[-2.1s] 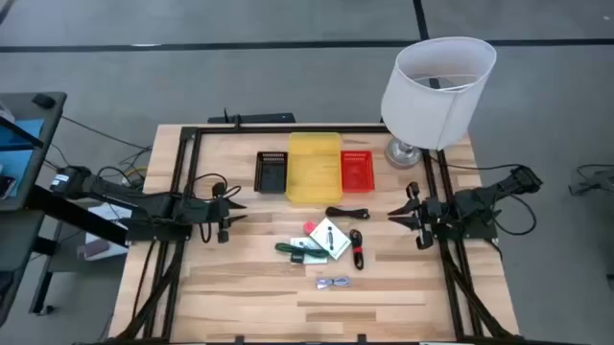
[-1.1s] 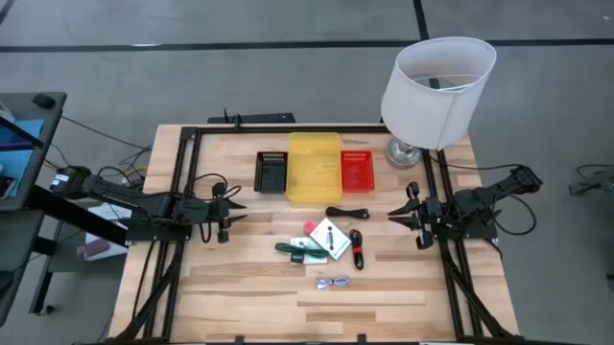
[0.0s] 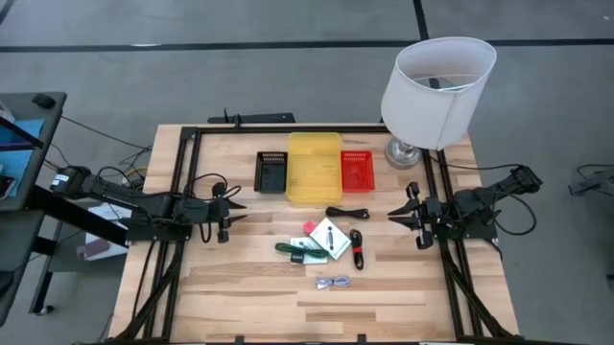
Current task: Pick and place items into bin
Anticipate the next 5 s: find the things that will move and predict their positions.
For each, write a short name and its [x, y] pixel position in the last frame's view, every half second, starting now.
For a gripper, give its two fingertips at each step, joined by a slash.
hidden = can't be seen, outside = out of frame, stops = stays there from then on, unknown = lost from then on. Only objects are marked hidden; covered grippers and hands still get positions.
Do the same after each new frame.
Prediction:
robot's right gripper: [388, 218]/[387, 215] [388, 218]/[387, 215] [388, 218]/[387, 215] [388, 218]/[388, 214] [392, 216]/[391, 213] [383, 214]/[383, 210] [377, 224]/[377, 211] [374, 221]/[375, 209] [367, 220]/[369, 207] [361, 223]/[361, 211] [354, 218]/[354, 207]

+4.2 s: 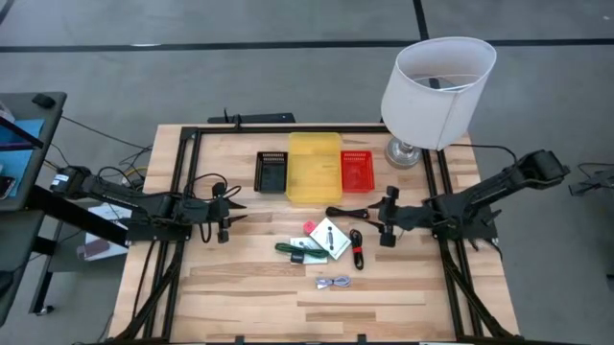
black coiled cable: [347, 213] [347, 213] [347, 213] [347, 213] [347, 213] [349, 211] [349, 211] [338, 186] [327, 161] [318, 148] [313, 157]
robot's right gripper: [365, 221]/[366, 208] [358, 219]/[358, 208] [351, 217]/[351, 205] [344, 216]/[345, 207] [348, 213]/[348, 209] [357, 213]/[358, 209] [360, 215]/[361, 211] [336, 207]/[336, 202] [312, 160]/[315, 156] [313, 150]/[316, 147] [309, 155]/[311, 152]

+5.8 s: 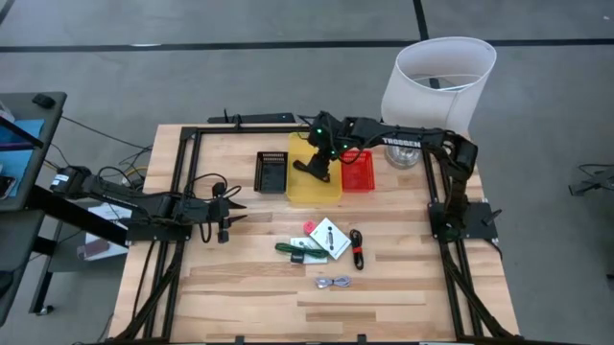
robot's right gripper: [312, 164]/[317, 156] [334, 188]/[339, 178] [342, 219]/[351, 207] [348, 240]/[360, 231] [344, 258]/[357, 252] [351, 261]/[365, 254] [360, 256]/[372, 247] [377, 258]/[388, 247] [360, 252]/[371, 244] [359, 256]/[371, 249] [353, 254]/[365, 247]

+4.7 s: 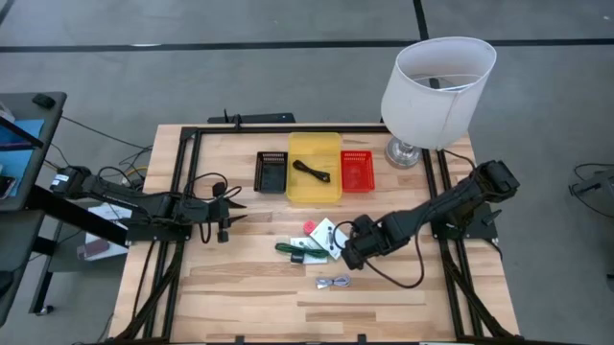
black cable with red strap: [357, 249] [357, 249] [357, 249] [357, 249] [357, 249] [360, 238] [355, 205] [325, 171] [322, 176] [319, 182] [317, 185]
robot's right gripper: [356, 254]/[369, 247] [354, 254]/[365, 247] [355, 261]/[367, 253] [357, 263]/[365, 257] [363, 257]/[364, 257] [371, 248]/[372, 247] [359, 217]/[361, 216] [330, 175]/[332, 175] [323, 168]/[324, 166] [319, 167]/[324, 164] [320, 158]/[326, 152]

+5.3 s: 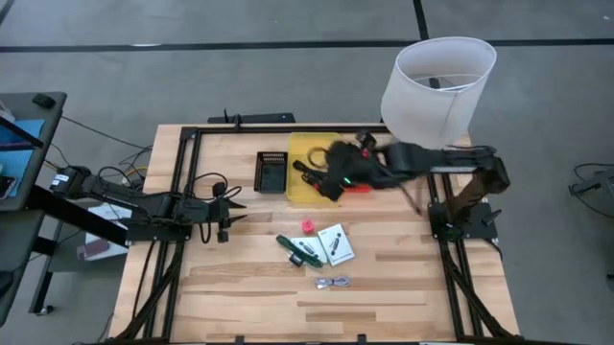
robot's left gripper: [247, 208]/[248, 215] [247, 208]/[248, 215] [248, 208]/[248, 215] [252, 204]/[253, 211] [253, 219]/[252, 228] [262, 230]/[259, 242] [277, 233]/[271, 245] [282, 237]/[276, 248] stops
robot's right gripper: [328, 162]/[333, 154] [354, 203]/[358, 194] [362, 222]/[366, 213] [367, 219]/[371, 210] [368, 222]/[372, 212] [369, 226]/[373, 216] [373, 235]/[377, 225] stops

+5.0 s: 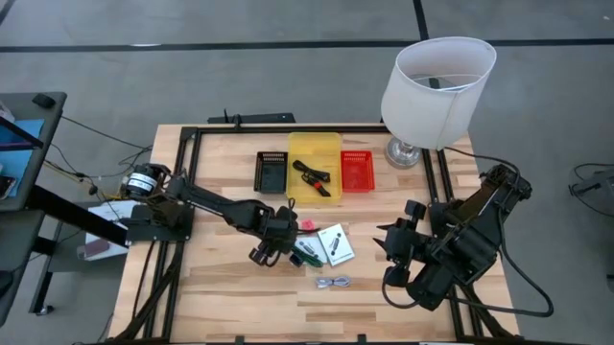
green coiled cable: [299, 252] [299, 252] [299, 252] [299, 252] [299, 252] [300, 251] [301, 249] [302, 241] [305, 217] [313, 170] [318, 154]
robot's left gripper: [287, 238]/[279, 248] [287, 236]/[280, 247] [287, 235]/[280, 246] [288, 234]/[281, 245] [288, 236]/[281, 246] [286, 240]/[284, 242] [286, 237]/[286, 238] [285, 230]/[284, 231] [287, 205]/[286, 206] [296, 163]/[296, 164] [296, 159]/[297, 161]

